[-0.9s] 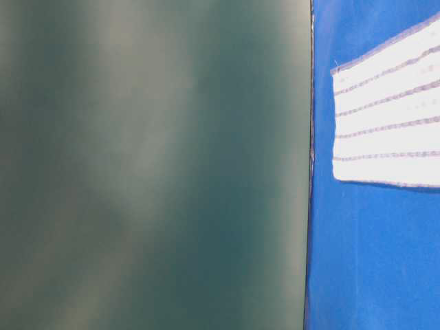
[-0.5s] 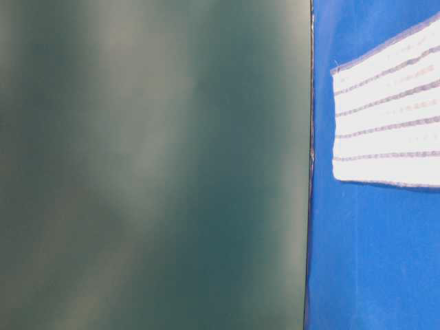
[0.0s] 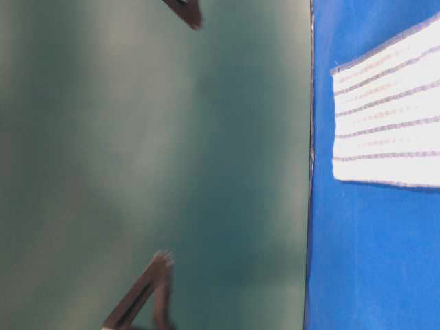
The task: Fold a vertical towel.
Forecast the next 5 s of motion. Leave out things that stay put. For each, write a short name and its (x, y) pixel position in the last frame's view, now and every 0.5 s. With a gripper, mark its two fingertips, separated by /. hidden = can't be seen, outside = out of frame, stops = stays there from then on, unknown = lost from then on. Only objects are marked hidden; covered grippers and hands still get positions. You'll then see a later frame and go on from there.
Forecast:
white striped towel: (392, 115) (392, 115) (392, 115) (391, 115) (386, 116) (378, 116) (359, 112) (357, 107) (380, 100) (409, 94) (411, 99)
left gripper: (160, 254)/(170, 256) (271, 176)/(278, 180) (336, 159)/(342, 162) (340, 164)/(345, 167) (329, 164)/(334, 168) (311, 164)/(316, 167) (273, 161)/(279, 164) (280, 164)/(287, 169) (339, 165)/(348, 171) (410, 163)/(420, 171) (428, 159)/(436, 167)
right gripper: (196, 28)/(201, 26) (292, 73)/(297, 70) (341, 85)/(346, 80) (339, 84)/(344, 80) (326, 85)/(331, 81) (308, 86)/(313, 82) (263, 84)/(269, 80) (267, 64)/(273, 60) (325, 33)/(332, 28) (378, 14)/(387, 7) (403, 6)/(414, 2)

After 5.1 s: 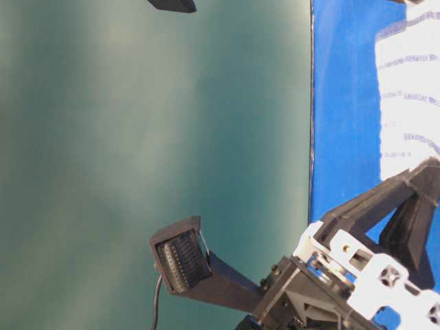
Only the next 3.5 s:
left gripper: (432, 158)/(439, 166) (423, 167)/(439, 187) (296, 210)/(322, 224) (148, 291)/(160, 297) outside outside outside outside
right gripper: (408, 4)/(419, 1) (412, 4)/(432, 0) outside outside outside outside outside outside

